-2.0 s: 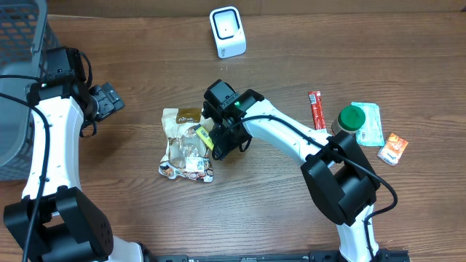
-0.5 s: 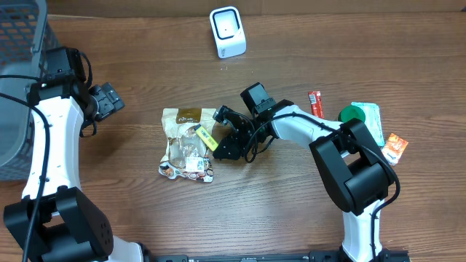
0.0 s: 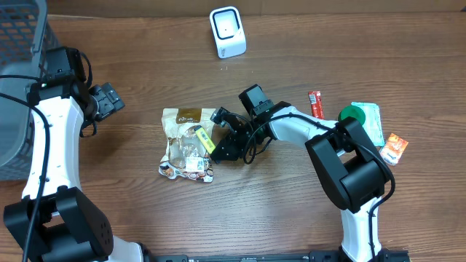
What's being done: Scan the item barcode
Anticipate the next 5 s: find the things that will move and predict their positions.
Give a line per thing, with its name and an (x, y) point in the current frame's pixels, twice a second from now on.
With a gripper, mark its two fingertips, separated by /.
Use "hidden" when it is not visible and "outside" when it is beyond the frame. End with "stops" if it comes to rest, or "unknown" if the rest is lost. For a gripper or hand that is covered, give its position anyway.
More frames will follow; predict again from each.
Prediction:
yellow highlighter: (208, 144) (205, 148) (204, 149) (220, 150) (230, 150) (235, 99) (253, 25) hidden (229, 15) hidden hidden
beige and brown snack pouch: (187, 145) (183, 146) (178, 148) stops
right gripper: (210, 156)/(217, 151) (208, 156)/(215, 150) (209, 158)/(215, 151) (226, 159)/(232, 152) (238, 160)/(243, 153) (242, 110)/(248, 102) (253, 35)/(261, 27) (238, 17)/(246, 12) (226, 19)/(235, 15) (234, 30)/(242, 26) (247, 43)/(254, 38)

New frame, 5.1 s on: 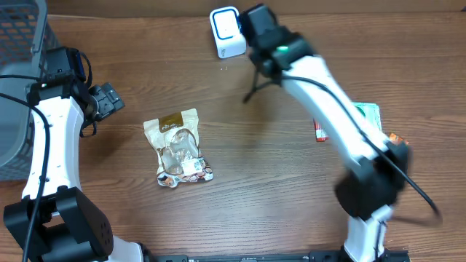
yellow highlighter: hidden (299, 100) (308, 122) (309, 130) (309, 130) (309, 130) (309, 130) (309, 130) hidden hidden hidden
beige and brown snack pouch: (178, 148) (178, 148) (178, 148) (178, 148) (178, 148) (178, 148) (178, 148) (181, 147) (197, 145) (213, 142) (216, 142)
right gripper: (249, 45)/(256, 40) (299, 109)/(308, 106) (304, 126)/(313, 124) (302, 127)/(314, 124) (232, 134)/(244, 136) (194, 143)/(206, 150) (186, 142)/(198, 150) (191, 134)/(201, 140) (211, 128)/(218, 136) (232, 122)/(235, 132) (222, 117)/(231, 138)

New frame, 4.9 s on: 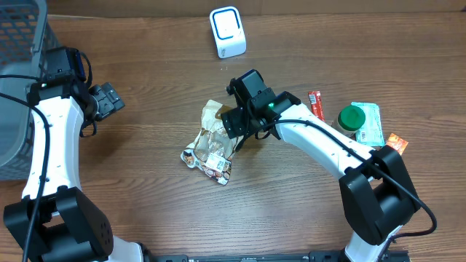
beige and brown snack pouch: (216, 142) (217, 142) (220, 145) (224, 150) (229, 155) (230, 157) (231, 155) (230, 155) (227, 154) (218, 129) (209, 59)
right gripper: (223, 116)/(231, 137) (220, 122)/(232, 141) (222, 127)/(235, 147) (228, 133)/(237, 152) (233, 139)/(240, 158) (233, 140)/(240, 160) (234, 137)/(242, 158) (233, 138)/(242, 156) (235, 136)/(241, 148) (233, 109)/(237, 118) (228, 57)/(232, 64)

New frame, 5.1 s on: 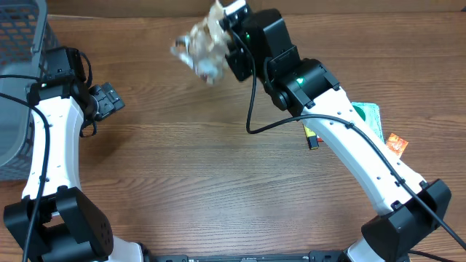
beige and brown snack pouch: (207, 42) (204, 3) (228, 1) (236, 4) (233, 8) (221, 22) (230, 31) (264, 103) (282, 129) stops
right gripper: (226, 45)/(231, 52) (218, 6)/(226, 4) (231, 4)/(239, 3) (234, 7)/(242, 5) (230, 10)/(238, 8) (221, 25)/(229, 23) (229, 31)/(237, 29) (263, 86)/(271, 91) (274, 91)/(285, 108) stops

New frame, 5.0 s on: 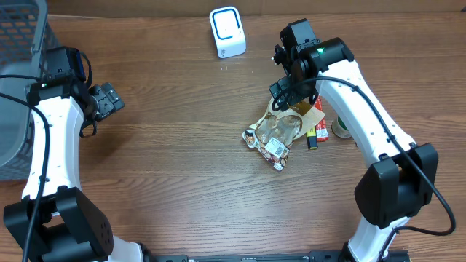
left gripper: (109, 85)/(122, 106) (109, 85)/(122, 106) (109, 85)/(122, 106) (109, 85)/(122, 106) (109, 85)/(122, 106) (109, 85)/(122, 105) (107, 83)/(121, 104) (105, 81)/(120, 103) (89, 84)/(111, 101) (16, 102)/(71, 95) (52, 143)/(109, 134)
right gripper: (274, 91)/(285, 108) (305, 87)/(329, 103) (368, 127)/(436, 106) (349, 135)/(406, 119) (330, 143)/(377, 133) (315, 150)/(353, 143) stops

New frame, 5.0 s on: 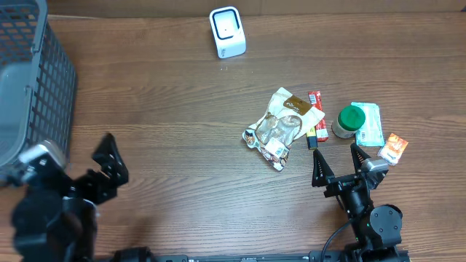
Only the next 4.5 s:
left gripper: (52, 143)/(109, 134) (79, 175)/(130, 162) (85, 144)/(136, 140) (96, 147)/(147, 144) (107, 150)/(157, 148) (114, 151)/(164, 151) stops

